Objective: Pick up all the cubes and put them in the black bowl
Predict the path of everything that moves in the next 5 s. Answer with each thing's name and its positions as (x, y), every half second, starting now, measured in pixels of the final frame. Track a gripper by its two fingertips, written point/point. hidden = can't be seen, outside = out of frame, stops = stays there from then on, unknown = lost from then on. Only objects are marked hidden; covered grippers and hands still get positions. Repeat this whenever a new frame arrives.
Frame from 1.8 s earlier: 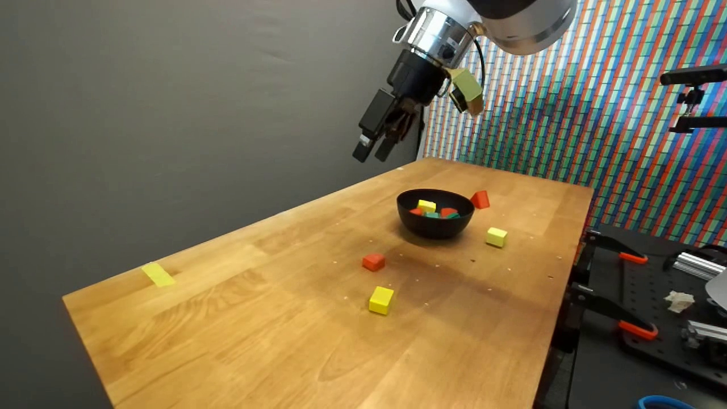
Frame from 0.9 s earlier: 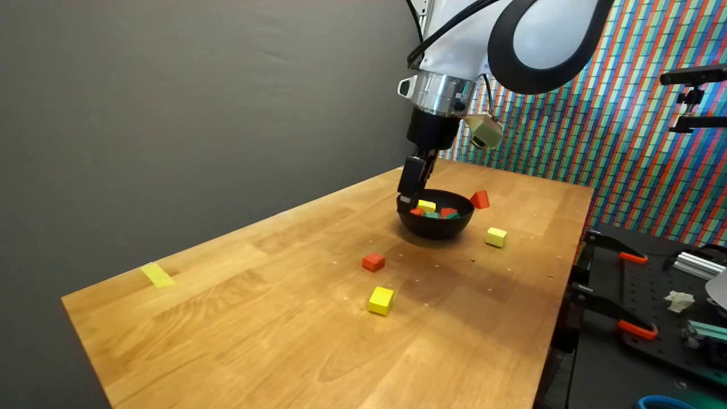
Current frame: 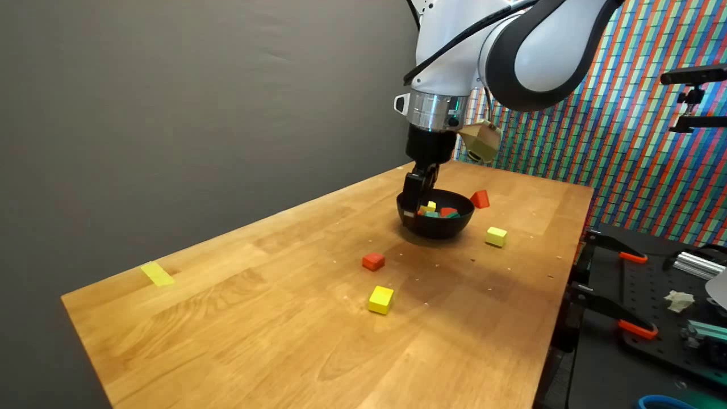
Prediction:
red cube: (374, 262) (374, 262) (374, 262) (373, 257) (373, 248) (406, 198) (439, 182) (431, 206) (431, 206) (431, 206) hidden
gripper: (420, 206)/(409, 227) (406, 224)/(393, 246) (392, 238)/(376, 262) (382, 259)/(369, 275) (374, 251)/(366, 261) (411, 178)/(404, 187) (448, 176)/(440, 185) (456, 164)/(439, 182) (458, 147)/(451, 172) (461, 178)/(460, 205) (434, 239)/(441, 273)

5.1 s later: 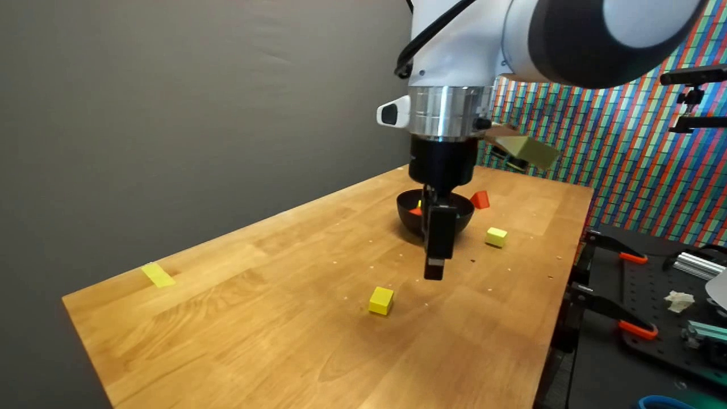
yellow cube: (381, 300) (381, 300) (380, 301) (382, 300) (402, 258) (447, 194) (462, 189) hidden hidden hidden hidden
gripper: (427, 242)/(432, 276) (386, 272)/(378, 308) (378, 288)/(369, 320) (378, 299)/(372, 318) (393, 250)/(389, 267) (453, 182)/(447, 195) (459, 188)/(449, 199) (464, 177)/(444, 200) (502, 152)/(480, 173) (500, 158)/(472, 172) (506, 156)/(481, 162)

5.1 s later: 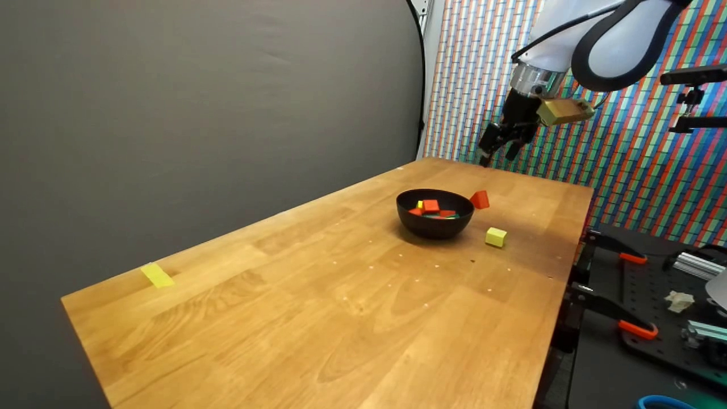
red triangular block: (479, 200) (479, 200) (479, 200) (479, 200) (479, 200) (481, 200) (471, 186) (447, 173) (425, 190) (420, 214) (420, 214)
gripper: (507, 160)/(483, 167) (508, 186)/(488, 195) (517, 183)/(497, 189) (515, 183)/(495, 187) (500, 187)/(478, 191) (495, 197)/(474, 200) (485, 197)/(473, 198) (455, 165)/(443, 165) (443, 185)/(425, 186) (466, 170)/(437, 169) (519, 162)/(496, 164)

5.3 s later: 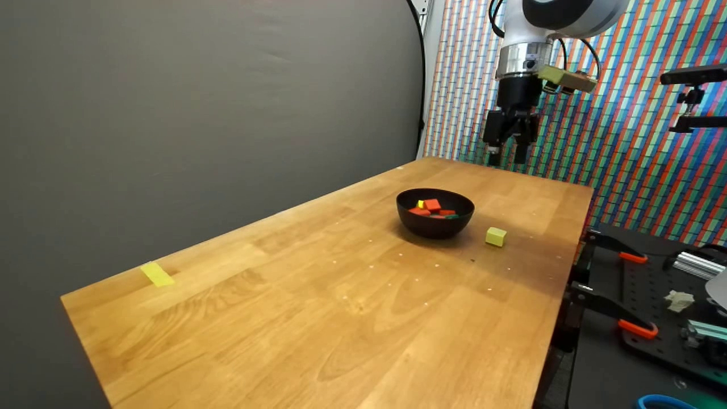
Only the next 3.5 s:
pale yellow cube: (495, 236) (495, 236) (495, 236) (496, 236) (494, 232) (478, 201) (453, 181) (438, 209)
gripper: (518, 165)/(495, 167) (521, 189)/(508, 197) (506, 209)/(491, 220) (510, 232)/(495, 243) (503, 242)/(497, 247) (487, 207)/(481, 212) (464, 174)/(456, 178) (453, 188)/(438, 195)

